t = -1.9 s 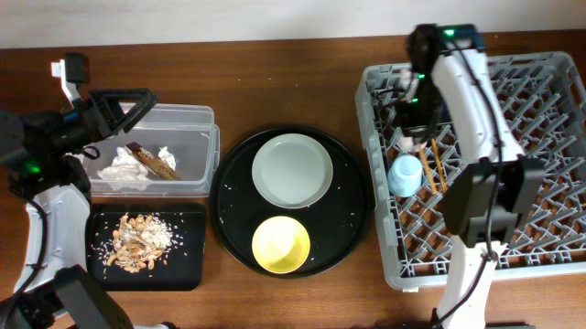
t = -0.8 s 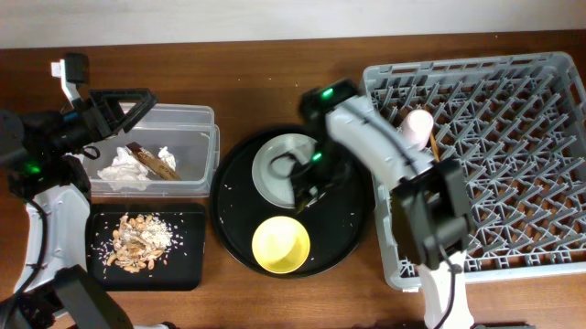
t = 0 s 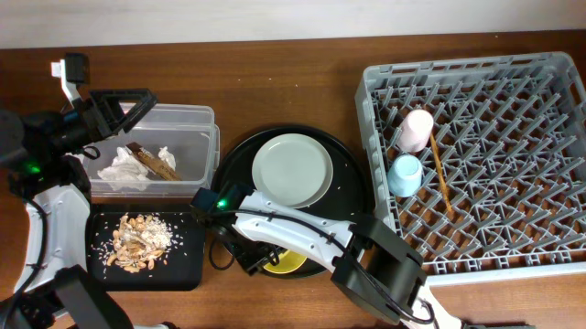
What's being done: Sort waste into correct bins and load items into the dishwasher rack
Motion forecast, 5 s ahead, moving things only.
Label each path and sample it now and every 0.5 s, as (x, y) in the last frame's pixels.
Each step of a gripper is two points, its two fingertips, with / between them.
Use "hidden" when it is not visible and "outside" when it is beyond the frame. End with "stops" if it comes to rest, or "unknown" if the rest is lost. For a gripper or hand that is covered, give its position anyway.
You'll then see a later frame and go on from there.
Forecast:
yellow bowl: (281, 244) (295, 207) (443, 70) (450, 100) (453, 112) stops
pale grey plate: (292, 171) (289, 171) (289, 171) (289, 171) (289, 171) (289, 171) (290, 172) (389, 168) (477, 171) (472, 184) (464, 190)
robot's right gripper: (261, 268)/(280, 254) (273, 222)/(273, 222) (434, 75)/(434, 75) (468, 105)/(472, 117) (458, 132)/(509, 147) (317, 195)/(358, 197) (325, 188)/(331, 191) (378, 174)/(378, 174) (531, 161)/(531, 161) (442, 168)/(476, 139) (424, 154)/(476, 154)

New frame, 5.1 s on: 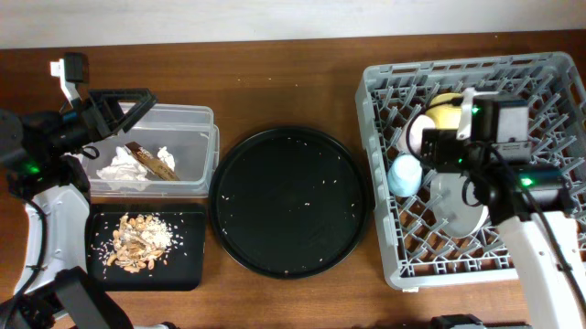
robot's left gripper: (157, 99)/(152, 95) (157, 99)/(152, 95) (157, 99)/(152, 95) (157, 99)/(152, 95) (157, 99)/(152, 95) (157, 99)/(152, 95) (157, 99)/(152, 95) (157, 99)/(152, 95) (161, 99)/(156, 96) (242, 125)/(239, 156) (250, 231)/(252, 305)
robot's right gripper: (429, 138)/(483, 138) (397, 155)/(444, 151) (445, 210)/(510, 194) outside/(563, 311) (426, 208)/(487, 189) (405, 197)/(453, 187) (404, 202)/(452, 195) stops

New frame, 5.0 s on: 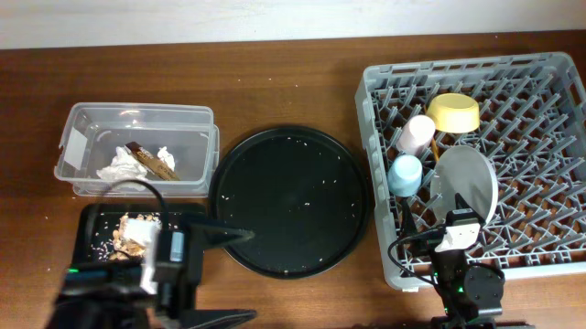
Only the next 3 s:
robot's left gripper: (250, 231)/(252, 305) (246, 239)/(261, 297) (160, 193)/(189, 204) (110, 230)/(149, 203) (135, 212)/(187, 207) stops

